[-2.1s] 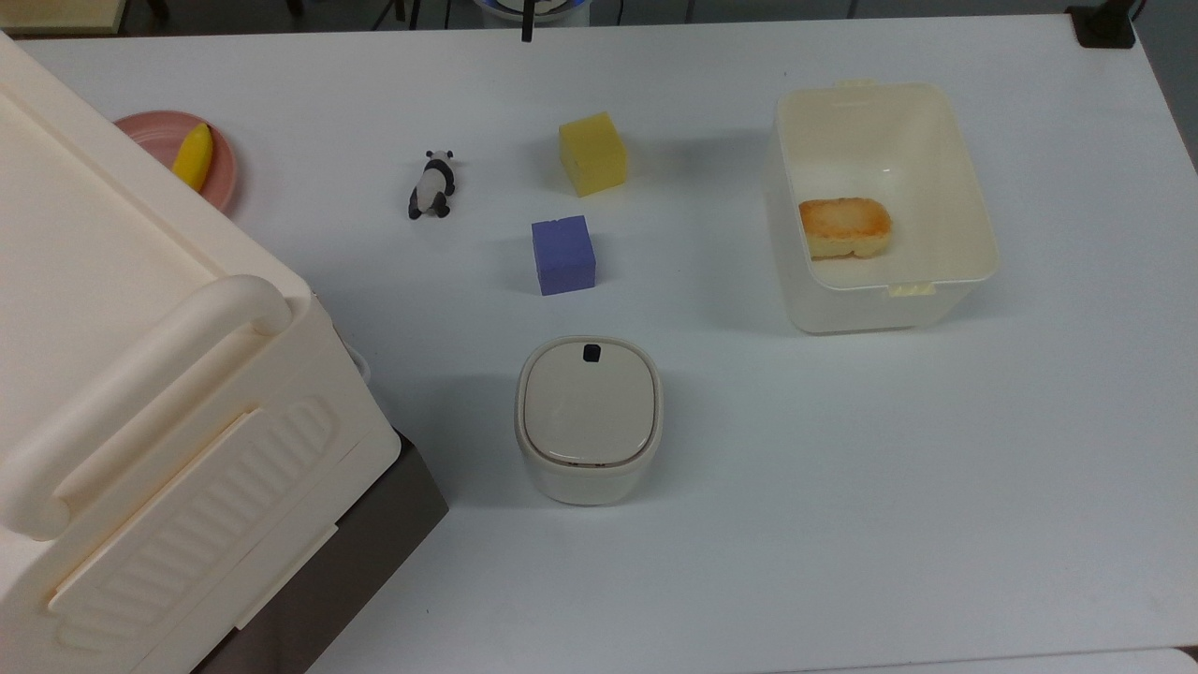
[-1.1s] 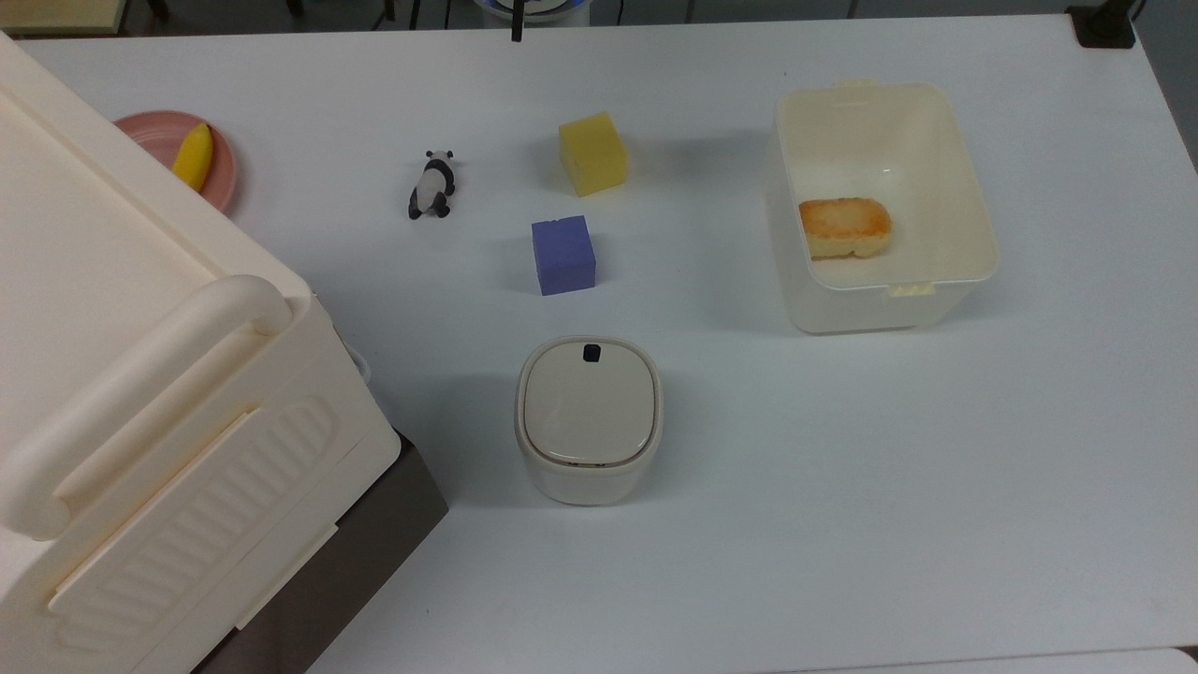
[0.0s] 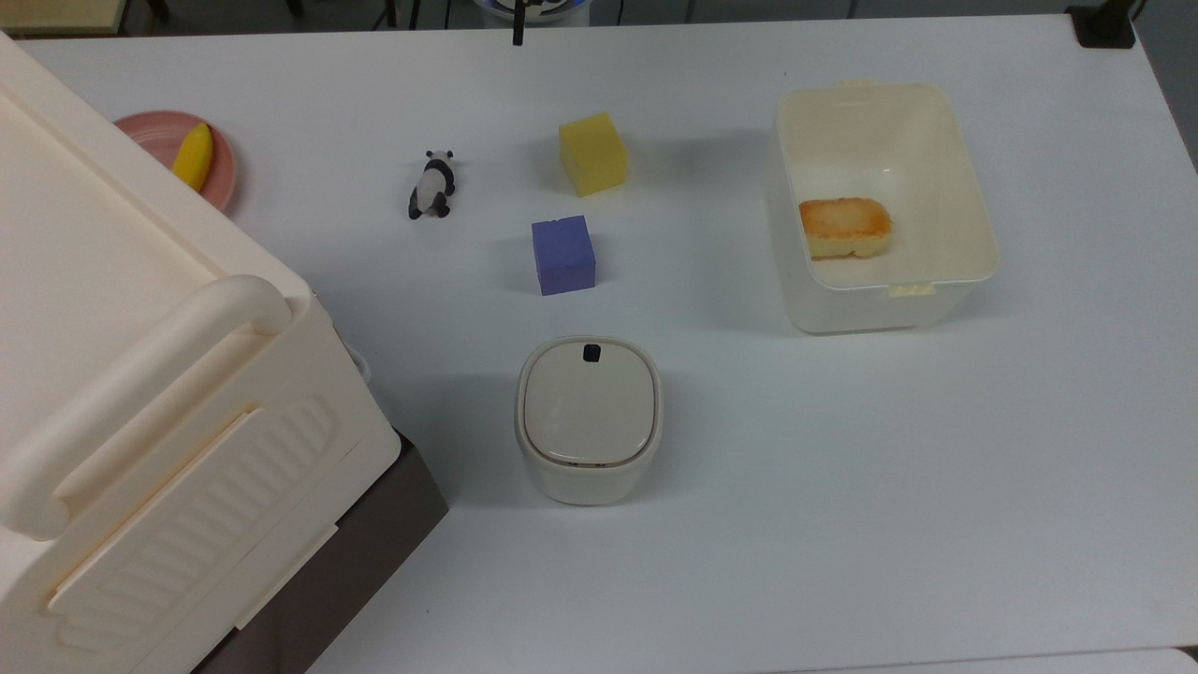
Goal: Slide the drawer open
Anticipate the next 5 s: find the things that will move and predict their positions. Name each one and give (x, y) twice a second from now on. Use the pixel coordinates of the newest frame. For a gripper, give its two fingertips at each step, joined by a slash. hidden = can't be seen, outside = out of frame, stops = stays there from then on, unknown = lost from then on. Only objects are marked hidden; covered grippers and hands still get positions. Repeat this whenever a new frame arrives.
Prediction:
gripper: (399, 21)/(510, 38) (400, 27)/(511, 43) (394, 39)/(504, 56) (370, 74)/(480, 92) (361, 96)/(464, 125) (334, 112)/(438, 143) (282, 146)/(392, 140) (251, 203)/(356, 183) (251, 233)/(347, 207) (250, 249)/(342, 222) (247, 263)/(335, 231)

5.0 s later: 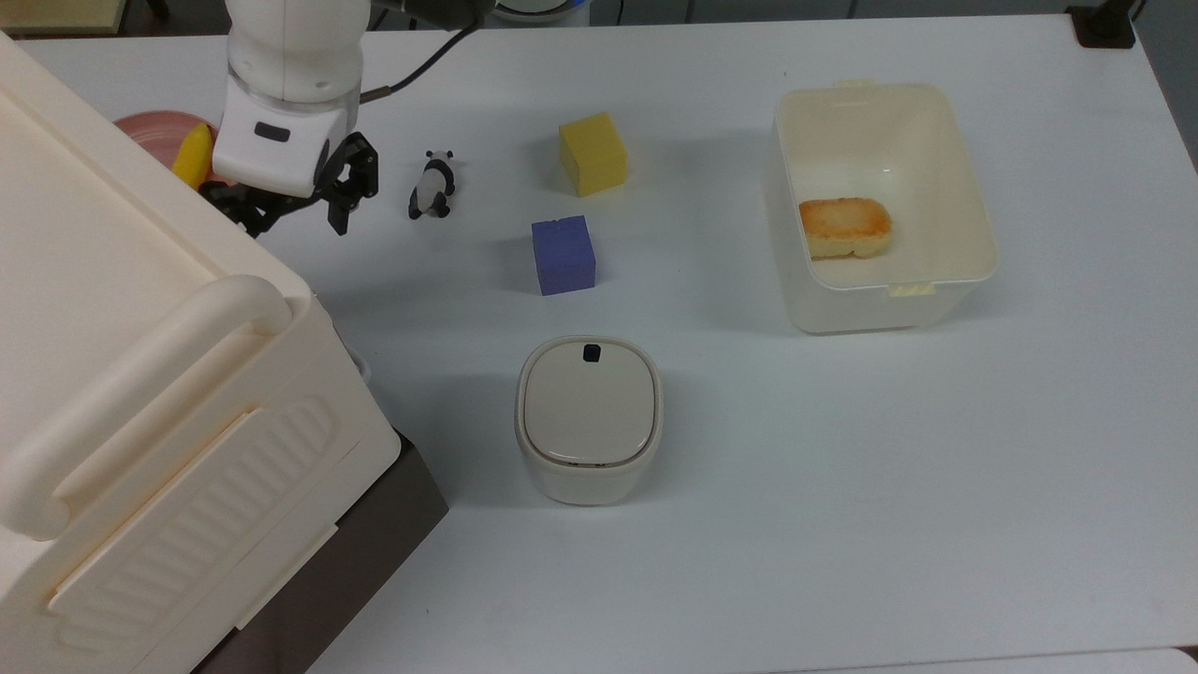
brown wooden drawer with white handle: (172, 468) (172, 468) (172, 468) (172, 468) (172, 468) (172, 468) (186, 456) (198, 445) (210, 433) (227, 417) (241, 405)
gripper: (246, 262)/(335, 230) (267, 286)/(347, 251) (273, 293)/(350, 256) (278, 304)/(353, 266) (279, 305)/(353, 267) (284, 307)/(357, 268) (304, 310)/(375, 270) (314, 309)/(383, 269) (326, 305)/(396, 264) (354, 299)/(421, 258) (375, 293)/(442, 252)

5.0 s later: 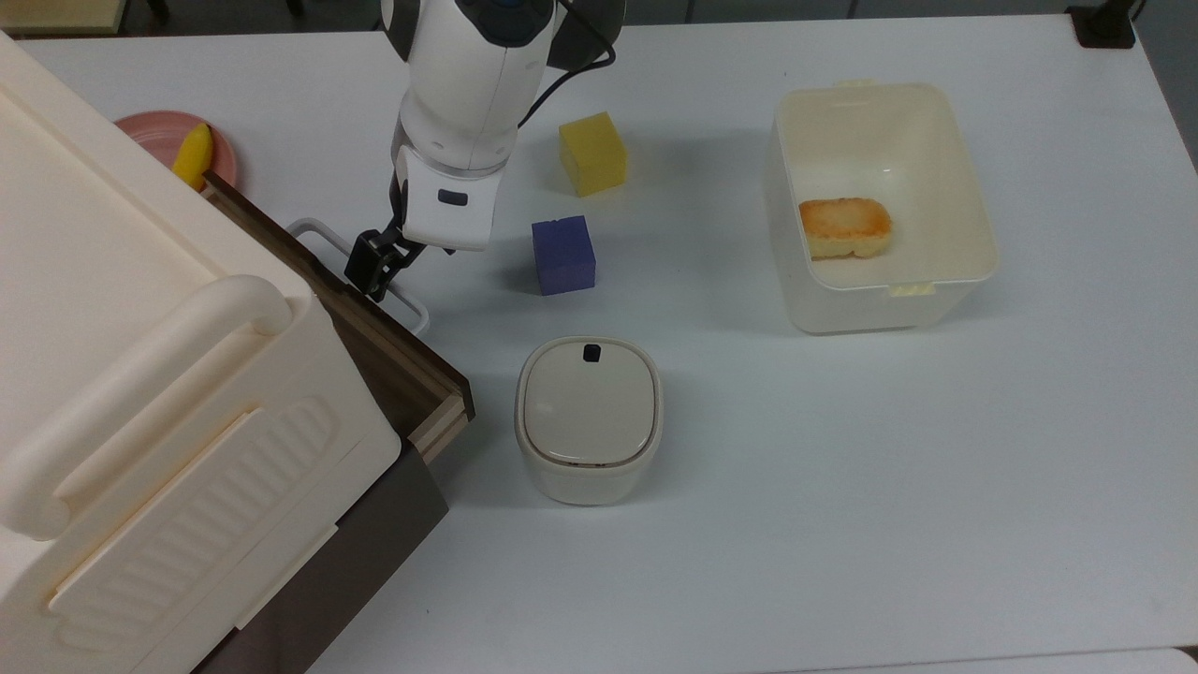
gripper: (376, 293)/(442, 252) (383, 292)/(450, 251) (391, 291)/(458, 250) (394, 288)/(461, 249) (396, 283)/(465, 245) (365, 243)/(448, 211) (353, 78)/(463, 71) (409, 5)/(517, 20) outside outside outside/(494, 6)

